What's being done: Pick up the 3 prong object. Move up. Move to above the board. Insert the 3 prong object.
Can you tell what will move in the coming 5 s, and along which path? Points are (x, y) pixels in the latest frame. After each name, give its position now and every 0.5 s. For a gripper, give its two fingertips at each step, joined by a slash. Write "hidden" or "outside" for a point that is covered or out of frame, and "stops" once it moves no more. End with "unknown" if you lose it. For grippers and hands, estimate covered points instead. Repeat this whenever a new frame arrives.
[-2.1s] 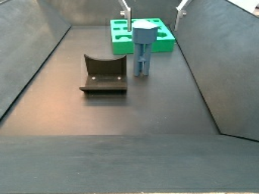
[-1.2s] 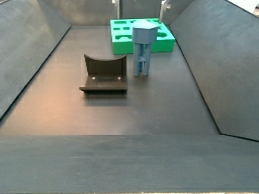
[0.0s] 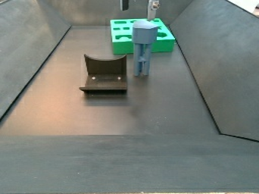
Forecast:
blue three-prong object: (143, 46) (143, 46) (143, 46) (143, 45) (142, 45) (142, 45) (140, 40) (139, 24) (129, 7) (125, 2) hidden
gripper: (126, 10)/(149, 19) (127, 18)/(149, 28) (130, 23)/(151, 33) (134, 34)/(154, 44) (138, 40)/(147, 45) (137, 40)/(146, 45) (136, 36)/(145, 40) (135, 19)/(145, 23) outside outside outside

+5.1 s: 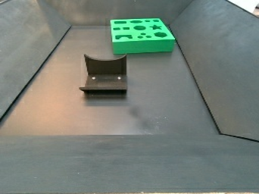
blue three-prong object: hidden hidden hidden hidden hidden hidden (144, 2) (144, 6) (144, 9) (144, 13) (145, 16)
gripper: outside outside outside outside outside outside outside outside (141, 1)/(148, 3) (142, 4)/(149, 7) (142, 7)/(149, 9)

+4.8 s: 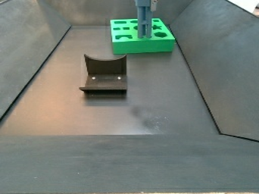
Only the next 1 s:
blue three-prong object: (144, 15) (145, 19) (146, 25)
gripper: (142, 6)/(149, 9) (142, 11)/(149, 13) (142, 19)/(150, 22)

